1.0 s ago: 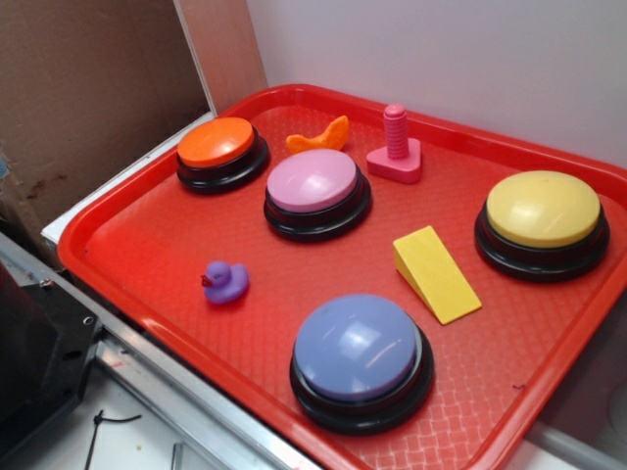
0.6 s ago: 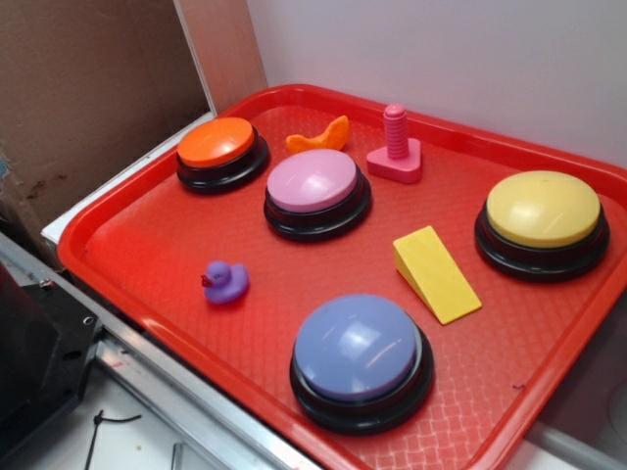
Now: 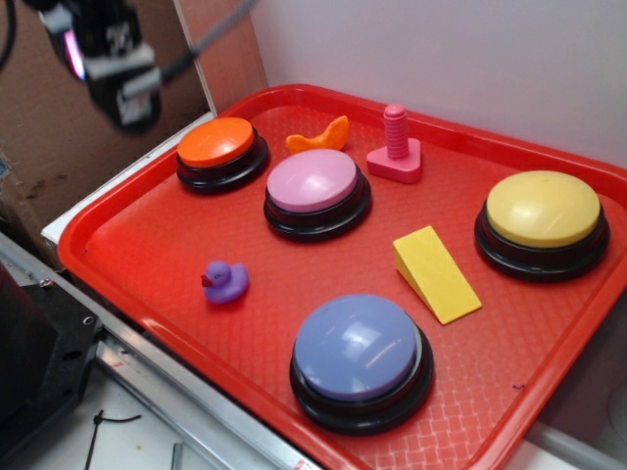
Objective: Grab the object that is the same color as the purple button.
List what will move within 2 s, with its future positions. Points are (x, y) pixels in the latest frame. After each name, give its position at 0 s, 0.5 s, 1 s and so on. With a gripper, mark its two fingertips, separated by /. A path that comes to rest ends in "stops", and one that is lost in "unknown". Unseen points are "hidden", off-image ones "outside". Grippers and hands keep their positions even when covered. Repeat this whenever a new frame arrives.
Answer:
purple rubber duck: (225, 282) (225, 282) hidden hidden (99, 164)
robot's right gripper: (106, 83)/(145, 121) (157, 239)/(175, 281) (233, 286)/(250, 334) (249, 295)/(264, 332) (176, 216)/(196, 245)

